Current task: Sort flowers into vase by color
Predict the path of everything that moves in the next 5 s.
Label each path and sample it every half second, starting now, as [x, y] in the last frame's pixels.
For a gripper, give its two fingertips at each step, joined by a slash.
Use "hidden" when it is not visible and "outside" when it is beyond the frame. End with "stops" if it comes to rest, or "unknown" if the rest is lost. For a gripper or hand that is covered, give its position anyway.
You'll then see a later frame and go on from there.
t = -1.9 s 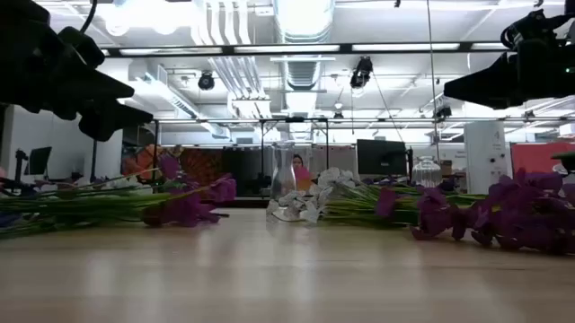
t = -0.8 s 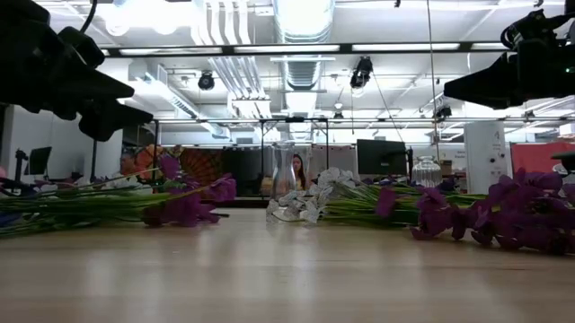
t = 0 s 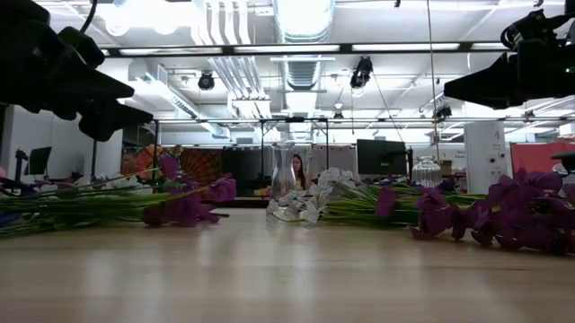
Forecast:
robot's left gripper: [149, 117]/[132, 97] [149, 117]/[132, 97] [149, 118]/[133, 97] [156, 61]/[140, 22] [161, 78]/[152, 40] [166, 103]/[164, 72] [175, 65]/[168, 30] [194, 63]/[186, 45] [197, 74]/[189, 61] [197, 75]/[193, 65] [200, 74]/[198, 63]
robot's right gripper: [445, 97]/[444, 100] [445, 97]/[444, 100] [445, 97]/[444, 100] [443, 89]/[444, 101] [443, 85]/[444, 101] [442, 89]/[447, 104] [436, 73]/[436, 91] [407, 72]/[411, 86] [398, 106]/[401, 111] [422, 165]/[417, 162] [430, 188]/[424, 181]

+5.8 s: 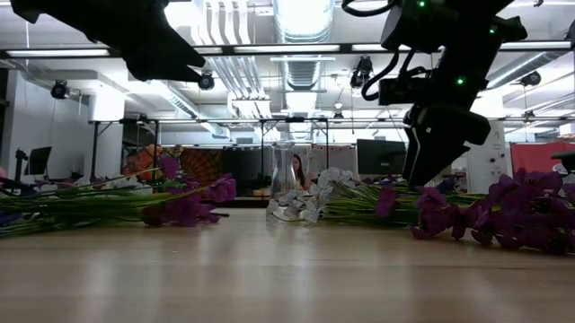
dark violet flower bunch: [427, 194] [427, 194] [427, 194] [427, 194] [424, 187] [419, 149] [413, 103] [404, 82] [395, 60] [388, 39] [375, 25]
white flower bunch: [355, 204] [355, 204] [355, 204] [355, 204] [353, 201] [352, 197] [351, 193] [348, 198] [344, 203] [341, 206] [341, 206]
magenta flower bunch: [508, 214] [508, 214] [508, 214] [508, 214] [511, 212] [505, 209] [496, 206] [494, 209] [491, 211] stops
robot's left gripper: [200, 78]/[203, 65] [196, 86]/[197, 78] [196, 87]/[197, 79] [197, 86]/[198, 77] [197, 86]/[198, 77] [202, 70]/[205, 58] [204, 64]/[207, 49] [204, 63]/[208, 46] [204, 63]/[208, 46] [204, 62]/[208, 45] [206, 59]/[210, 41]
robot's right gripper: [411, 188]/[406, 178] [422, 197]/[414, 186] [423, 207]/[416, 197] [425, 213]/[422, 208] [421, 205]/[421, 205] [405, 151]/[405, 151] [399, 102]/[399, 103] [375, 66]/[375, 66] [362, 25]/[362, 26] [381, 17]/[381, 17] [370, 2]/[370, 2]

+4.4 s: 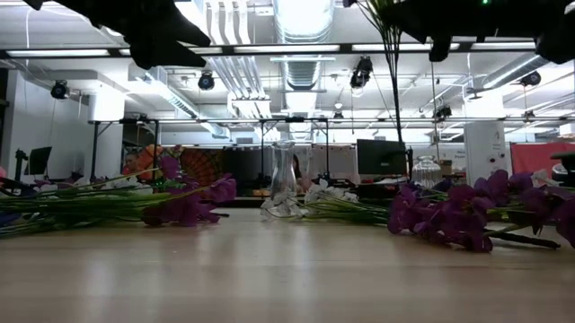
dark violet flower bunch: [388, 43] [386, 25] [330, 23] [309, 32] [296, 44] [284, 57] [280, 63] [277, 72] [268, 115] [270, 110] [270, 108]
robot's left gripper: [204, 62]/[208, 45] [205, 60]/[209, 42] [205, 60]/[209, 43] [205, 60]/[209, 43] [205, 60]/[209, 43] [205, 60]/[209, 43] [205, 60]/[209, 43] [205, 60]/[209, 43] [205, 60]/[209, 44] [204, 63]/[208, 47] [178, 81]/[171, 49]
robot's right gripper: [380, 15]/[380, 16] [380, 3]/[380, 3] [321, 7]/[322, 8] [292, 28]/[293, 28] [282, 43]/[282, 43] [282, 49]/[282, 49] [281, 53]/[281, 53] [275, 60]/[283, 64] [272, 75]/[285, 79] [288, 72]/[303, 77] [329, 69]/[342, 75]

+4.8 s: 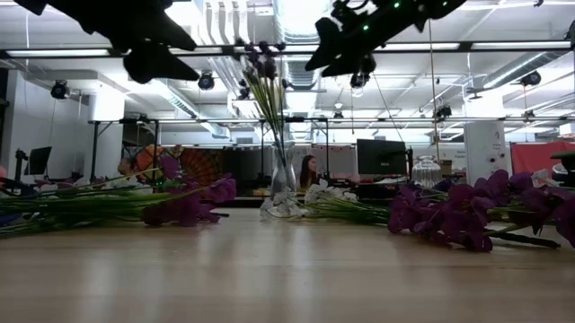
magenta flower bunch: [112, 201] [112, 201] [112, 201] [112, 201] [112, 201] [112, 201] [118, 185] [121, 128] [110, 38] [143, 2] [202, 3]
robot's left gripper: [196, 76]/[192, 51] [122, 88]/[112, 51] [55, 143]/[37, 122] [4, 201]/outside outside outside outside [33, 126]/[32, 125] outside outside outside
robot's right gripper: [310, 68]/[323, 73] [356, 79]/[368, 84] [373, 87]/[380, 94] [372, 82]/[380, 90] [372, 82]/[380, 90] [372, 82]/[380, 90] [372, 82]/[380, 90] [373, 81]/[380, 89] [377, 68]/[380, 79] [375, 72]/[377, 83] [356, 34]/[353, 53]

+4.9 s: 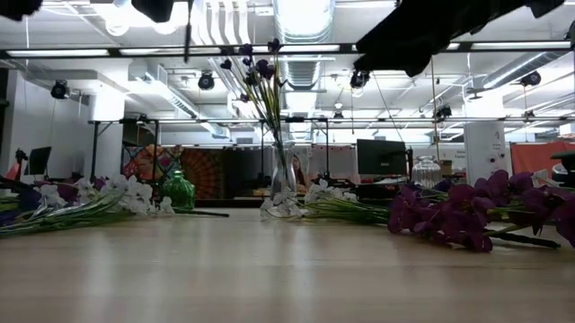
magenta flower bunch: [190, 2] [250, 7] [283, 8] [316, 9] [327, 5] [332, 5] [335, 4] [335, 4] [341, 6] [361, 14] [381, 32]
robot's left gripper: outside [259, 5]/[258, 4] [317, 17]/[317, 16] [327, 17]/[327, 17] [330, 14]/[330, 14] [338, 13]/[338, 13] [338, 13]/[338, 12] [337, 13]/[338, 12] [331, 34]/[343, 17] [284, 77]/[295, 62] [256, 69]/[263, 55]
robot's right gripper: [357, 47]/[355, 64] outside/[354, 11] outside/[354, 7] outside outside outside outside outside outside [357, 14]/[358, 15] [382, 52]/[383, 52]

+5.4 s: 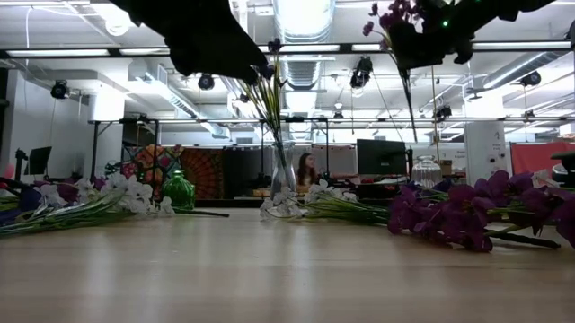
magenta flower bunch: [401, 53] [406, 62] [405, 63] [404, 66] [402, 67] [398, 71] [400, 102] [401, 120] stops
robot's left gripper: [255, 75]/[262, 64] [255, 75]/[262, 64] [257, 72]/[266, 57] [306, 116]/[326, 87] [318, 128]/[340, 98] [315, 130]/[337, 102] [314, 132]/[337, 104] [315, 133]/[338, 106] [301, 97]/[318, 72] [244, 55]/[249, 35] [228, 54]/[229, 35]
robot's right gripper: [400, 66]/[402, 66] [407, 76]/[408, 76] [405, 74]/[407, 74] [405, 78]/[406, 78] [403, 79]/[405, 79] [400, 82]/[402, 82] [398, 84]/[407, 84] [404, 89]/[418, 88] [408, 76]/[422, 79] [403, 39]/[414, 47] [387, 55]/[395, 69]

